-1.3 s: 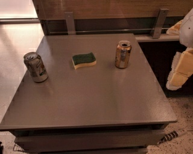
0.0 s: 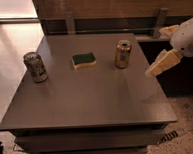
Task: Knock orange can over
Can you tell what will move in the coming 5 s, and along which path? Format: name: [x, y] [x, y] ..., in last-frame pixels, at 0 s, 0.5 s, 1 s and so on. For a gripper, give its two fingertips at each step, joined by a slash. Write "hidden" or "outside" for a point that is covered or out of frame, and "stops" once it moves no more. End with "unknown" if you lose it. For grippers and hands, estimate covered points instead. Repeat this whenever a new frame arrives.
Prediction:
orange can: [123, 54] [123, 54] [123, 54] [123, 54] [123, 54] [123, 54] [123, 54] [123, 54] [122, 53] [122, 53] [124, 50]
robot gripper: [147, 74]/[161, 31] [135, 64]/[154, 27] [131, 62]/[151, 31] [128, 64]/[148, 35] [125, 65]/[143, 41] [124, 66]/[142, 43] [121, 64]/[135, 45] [119, 59]/[128, 47] [119, 57]/[125, 48] [118, 57]/[124, 49] [120, 54]/[126, 46]

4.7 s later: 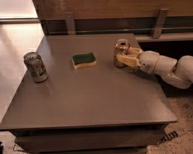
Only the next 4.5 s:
orange can: [122, 53] [125, 48] [128, 46] [132, 47] [135, 50] [130, 54] [125, 59] [122, 62] stops
robot gripper: [118, 57]/[124, 49] [121, 53]/[127, 44] [124, 50]/[129, 42] [128, 51]/[132, 43] [130, 54]/[134, 46] [125, 58]/[129, 49] [121, 62]/[125, 54] [119, 65]/[123, 57] stops

